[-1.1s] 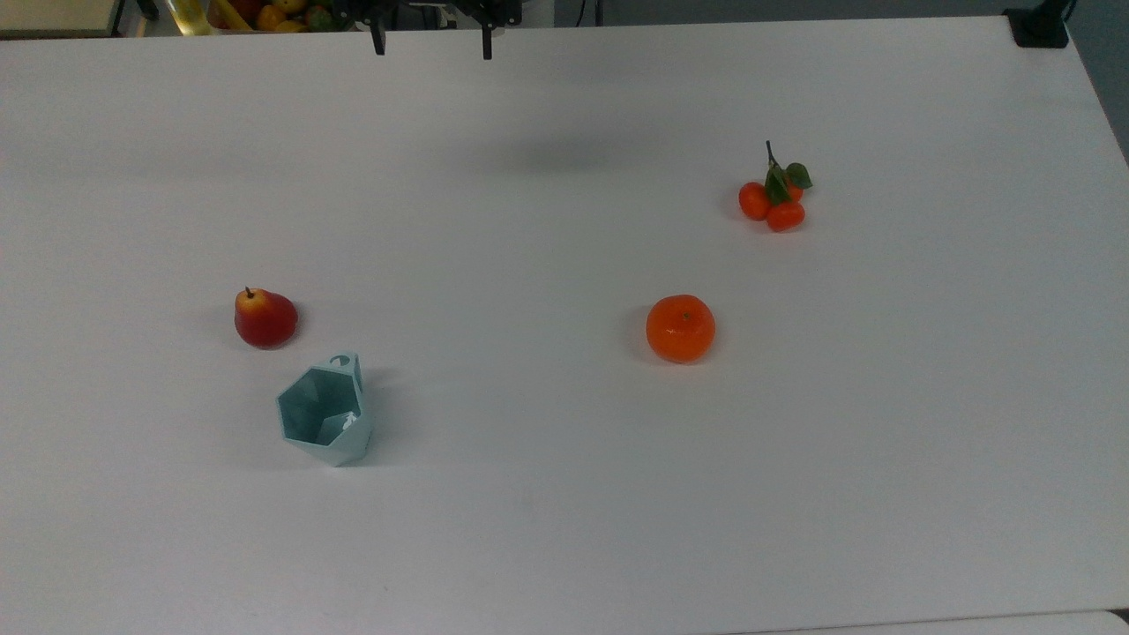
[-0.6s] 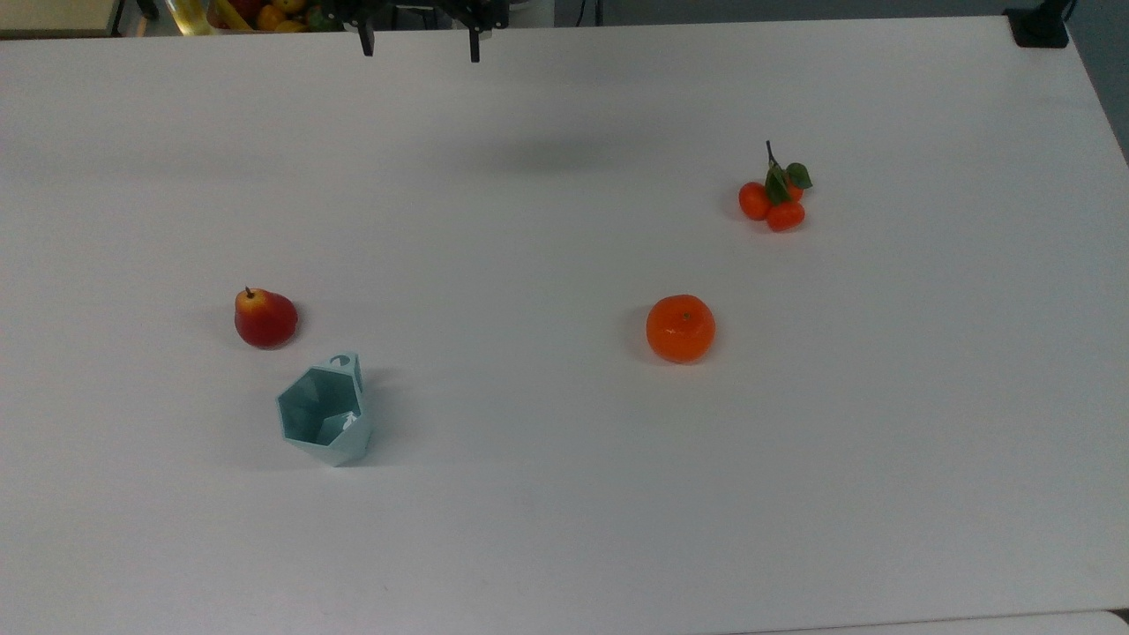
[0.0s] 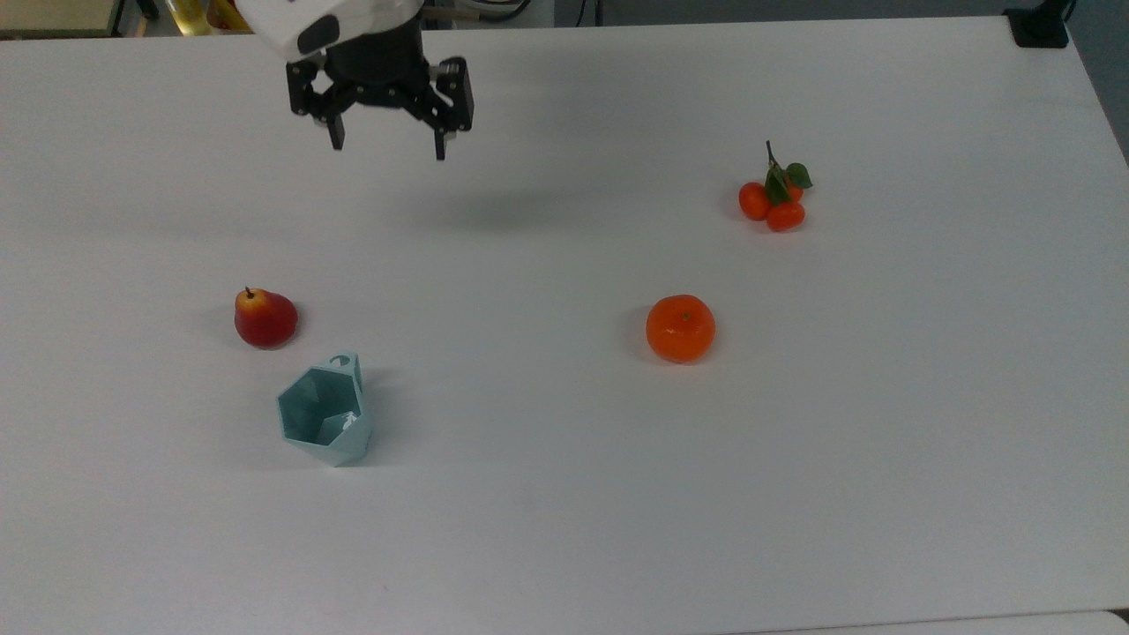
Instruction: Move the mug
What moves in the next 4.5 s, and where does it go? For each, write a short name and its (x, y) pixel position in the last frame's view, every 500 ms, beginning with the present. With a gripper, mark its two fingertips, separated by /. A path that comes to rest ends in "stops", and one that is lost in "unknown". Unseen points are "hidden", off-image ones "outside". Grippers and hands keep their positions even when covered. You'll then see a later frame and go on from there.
light blue hexagonal mug: (326, 413) (326, 413) (326, 413) (326, 413) (325, 414) (386, 331) (458, 228) (463, 213) stops
gripper: (343, 145)/(435, 154) (334, 255)/(420, 264) (319, 326)/(400, 337) (326, 371)/(374, 380) (339, 378)/(358, 381) (387, 301)/(406, 304) (466, 188)/(483, 190) (448, 175)/(494, 182) (425, 107)/(509, 122) (417, 20)/(511, 37)

